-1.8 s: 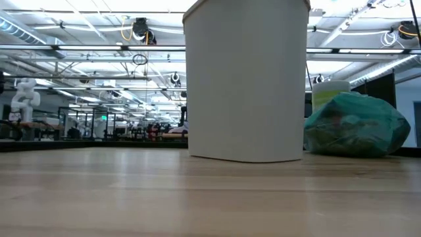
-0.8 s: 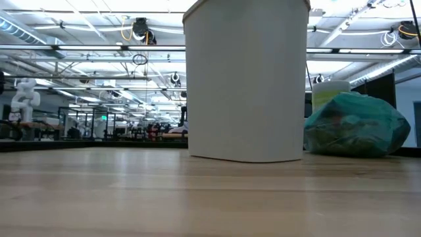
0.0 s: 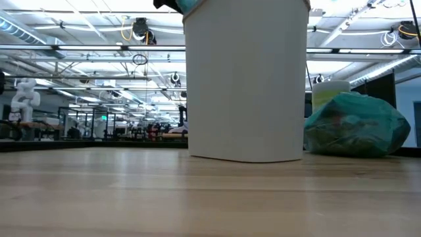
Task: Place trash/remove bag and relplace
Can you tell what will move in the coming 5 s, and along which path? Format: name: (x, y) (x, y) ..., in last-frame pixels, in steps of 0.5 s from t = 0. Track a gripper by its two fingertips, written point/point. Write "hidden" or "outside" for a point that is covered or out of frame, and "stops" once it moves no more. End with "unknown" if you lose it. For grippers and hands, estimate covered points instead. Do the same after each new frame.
white trash bin: (246, 78) (241, 78) (243, 79) (256, 80) (262, 80) stops
light blue bin liner: (187, 5) (179, 3) (173, 1) hidden hidden hidden hidden (182, 11) (185, 13) (187, 16) (189, 17)
robot's left gripper: (192, 18)/(192, 18) (183, 22)/(183, 22) (177, 13)/(177, 13) (171, 3)/(171, 3) outside outside outside outside (171, 11)/(171, 11) (175, 12)/(172, 12) (176, 14)/(173, 14)
robot's right gripper: (231, 29)/(231, 29) (236, 51)/(236, 51) (237, 49)/(237, 49) (238, 52)/(238, 52) (238, 51)/(238, 51) (238, 51)/(238, 51) (238, 51)/(238, 51) (240, 52)/(240, 52) (246, 55)/(246, 55) (253, 57)/(253, 58) (257, 35)/(258, 38)

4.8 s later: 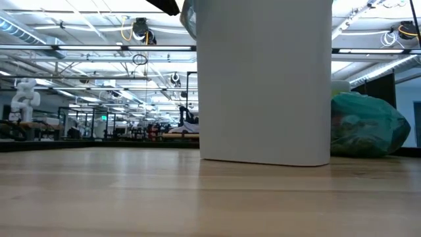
light blue bin liner: (189, 17) (189, 17) (188, 17) (188, 17) (188, 17) (188, 18) (191, 18) (198, 14) (204, 10) (206, 10) (209, 10)
robot's left gripper: (176, 14)/(173, 14) (176, 14)/(173, 14) (176, 16)/(173, 17) (177, 18)/(174, 18) (177, 18)/(174, 18) (177, 18)/(174, 18) (176, 18)/(174, 18) (172, 22)/(170, 22) outside outside outside
robot's right gripper: (256, 49)/(256, 50) (262, 25)/(263, 29) outside outside outside outside outside outside outside outside outside

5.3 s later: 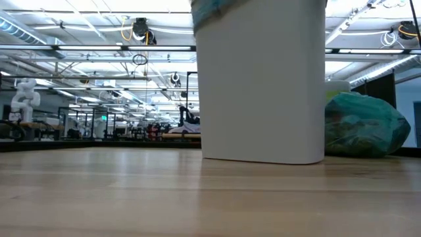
white trash bin: (262, 80) (261, 80) (262, 80) (263, 79) (265, 78) (267, 77) (267, 77) (257, 78) (253, 78) (246, 78) (245, 78)
light blue bin liner: (210, 10) (206, 10) (204, 11) (206, 11) (215, 12) (225, 13) (239, 14) (258, 20) (253, 20) (246, 22) (244, 23)
robot's left gripper: outside outside outside outside outside outside outside outside outside (211, 25)/(211, 25) (208, 36)/(208, 36)
robot's right gripper: outside outside outside outside (301, 6)/(302, 6) (328, 24)/(328, 24) (330, 23)/(330, 23) (317, 26)/(317, 26) (304, 40)/(304, 40) (290, 41)/(290, 41) (287, 51)/(287, 51)

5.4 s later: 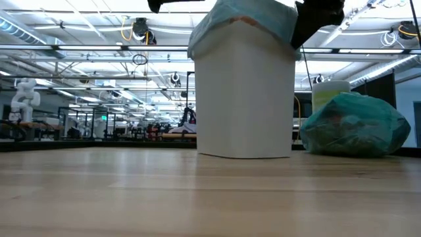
white trash bin: (245, 78) (248, 79) (248, 79) (248, 79) (248, 79) (246, 79) (235, 78) (224, 79) stops
light blue bin liner: (243, 24) (249, 28) (251, 31) (251, 31) (251, 31) (249, 30) (237, 21) (225, 12) (222, 9) stops
robot's left gripper: outside (227, 33)/(227, 33) (231, 54)/(231, 54) (201, 36)/(201, 36) (182, 52)/(182, 52) (186, 44)/(186, 44) (191, 66)/(191, 66) (193, 70)/(193, 70) (190, 64)/(190, 64) (191, 57)/(191, 57) (194, 52)/(194, 52)
robot's right gripper: (292, 51)/(292, 51) (299, 43)/(299, 43) (311, 17)/(311, 19) outside (290, 37)/(290, 37) (274, 76)/(274, 76) (261, 77)/(261, 77) (262, 78)/(262, 78) (298, 71)/(298, 71) (297, 13)/(297, 13) (261, 41)/(261, 41)

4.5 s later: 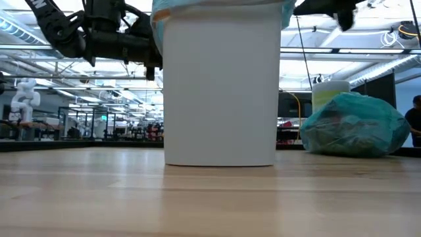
white trash bin: (221, 80) (221, 80) (221, 80) (221, 80) (222, 80) (225, 80) (233, 81) (241, 82) stops
light blue bin liner: (222, 9) (222, 9) (222, 9) (224, 9) (226, 9) (231, 9) (234, 10) (237, 13) stops
robot's left gripper: (191, 57)/(191, 57) (194, 52)/(194, 52) (194, 57)/(194, 57) (194, 58)/(194, 58) (195, 60)/(195, 60) (192, 51)/(192, 51) (175, 16)/(175, 16) (175, 42)/(175, 42) (173, 45)/(173, 45) (156, 28)/(156, 28) (151, 14)/(151, 14)
robot's right gripper: (297, 13)/(297, 13) (261, 41)/(261, 41) (262, 78)/(262, 78) (282, 33)/(282, 33) (274, 58)/(274, 58) (300, 19)/(300, 19) (306, 8)/(306, 8) (290, 30)/(290, 30) (303, 16)/(303, 16) outside outside

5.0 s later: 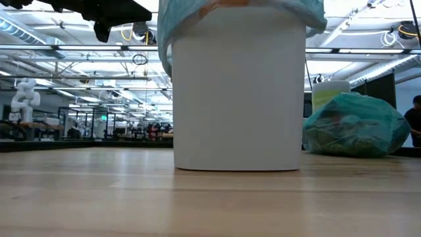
white trash bin: (238, 82) (238, 82) (240, 82) (234, 81) (223, 81) (214, 81) (220, 82) (223, 82) (227, 83) (231, 83) (234, 84)
light blue bin liner: (238, 14) (238, 14) (239, 16) (233, 15) (225, 12) (220, 9) (227, 9) (231, 9) (234, 7) (238, 6) (242, 5)
robot's left gripper: (151, 14)/(151, 14) (151, 14)/(151, 14) outside outside outside (156, 4)/(156, 4) (187, 37)/(187, 37) stops
robot's right gripper: outside (228, 16)/(228, 16) (228, 46)/(228, 46) (225, 50)/(225, 50) (219, 81)/(219, 81) (221, 58)/(221, 58) (216, 48)/(216, 48) (225, 58)/(225, 58) (233, 24)/(233, 24) (227, 48)/(227, 48) (232, 23)/(232, 23)

